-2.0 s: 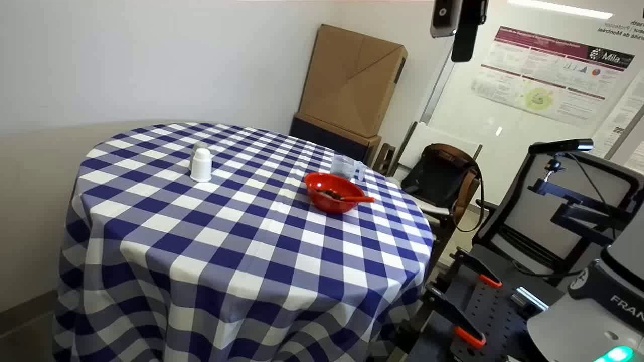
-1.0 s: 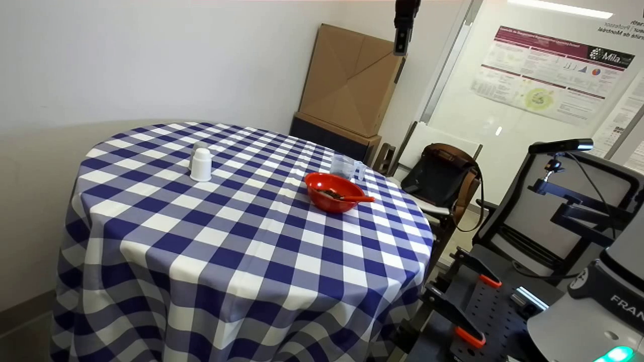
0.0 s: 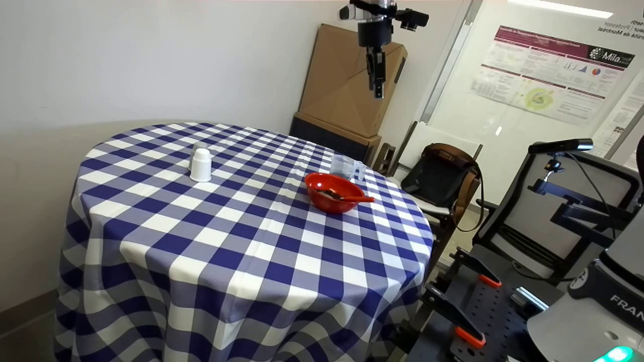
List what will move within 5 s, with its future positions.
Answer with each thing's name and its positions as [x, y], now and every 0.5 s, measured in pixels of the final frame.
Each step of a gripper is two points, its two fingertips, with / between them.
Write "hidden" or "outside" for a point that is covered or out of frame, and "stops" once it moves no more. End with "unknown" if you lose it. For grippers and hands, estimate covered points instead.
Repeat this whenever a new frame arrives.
gripper: [374, 89]/[378, 99] [377, 107]/[380, 117] [369, 118]/[371, 128] [360, 131]/[362, 142] [362, 141]/[365, 152] [360, 149]/[364, 159] [355, 150]/[362, 159] [350, 153]/[358, 161] [356, 150]/[365, 158] stops

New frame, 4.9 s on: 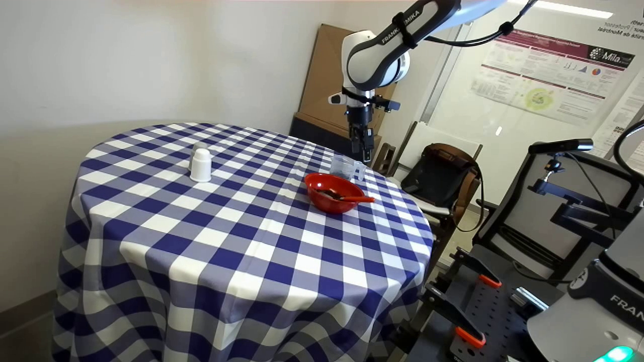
clear plastic measuring cup: [345, 169] [345, 169] [344, 168] [342, 167] [336, 155] [331, 118] [328, 114] [331, 121] [342, 127] [351, 133] [354, 132]
gripper: [357, 152]/[367, 160] [356, 157]/[366, 166] [357, 163]/[364, 170] [358, 167]/[361, 169] [352, 153]/[355, 156] [348, 106]/[352, 110] [339, 92]/[345, 97] [346, 104]/[353, 109] [357, 107]/[364, 112] [360, 106]/[368, 110] [361, 101]/[369, 105]

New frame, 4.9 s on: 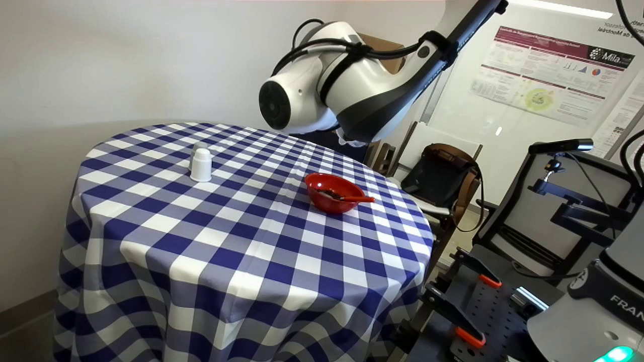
gripper: [361, 102]/[369, 106] [360, 98]/[368, 102] [356, 91]/[365, 96] [354, 87]/[363, 91] [353, 81]/[362, 85] [354, 80]/[363, 85] [357, 79]/[366, 84] [360, 79]/[369, 84] [361, 79]/[370, 83] stops

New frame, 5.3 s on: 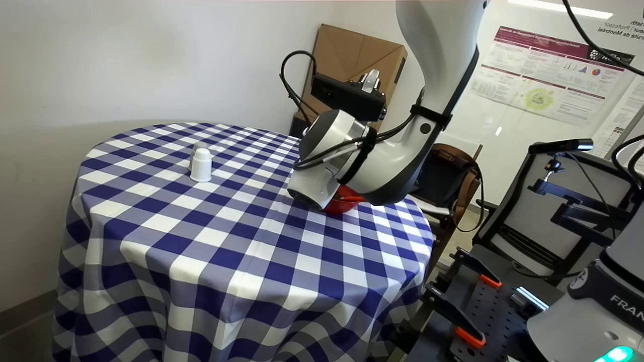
clear plastic measuring cup: hidden hidden hidden hidden hidden hidden [362, 122] [363, 122] [362, 124] [353, 130] [344, 137]
gripper: [365, 76]/[375, 80] [365, 73]/[375, 77] [363, 70]/[373, 75] [365, 69]/[374, 74] [371, 70]/[380, 75] [375, 79]/[383, 86] [376, 95]/[382, 102] [383, 94]/[387, 100] [386, 109]/[388, 113] [393, 125]/[392, 128] [367, 140]/[364, 141]

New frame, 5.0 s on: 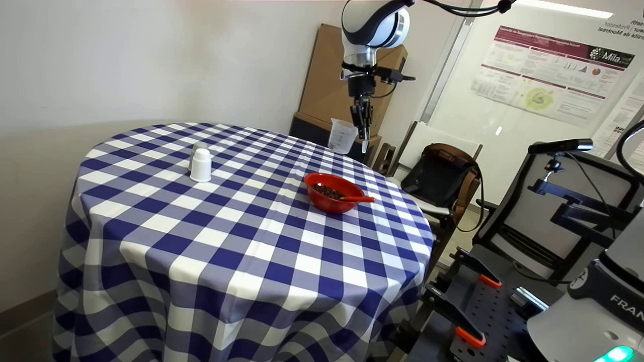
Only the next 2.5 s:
clear plastic measuring cup: [344, 137] [347, 148] [350, 159] [353, 169] stops
gripper: [367, 140]/[364, 141] [362, 150]/[359, 151] [372, 160]/[369, 161] [374, 175]/[371, 176] [376, 176]/[370, 179] [367, 147]/[356, 150]

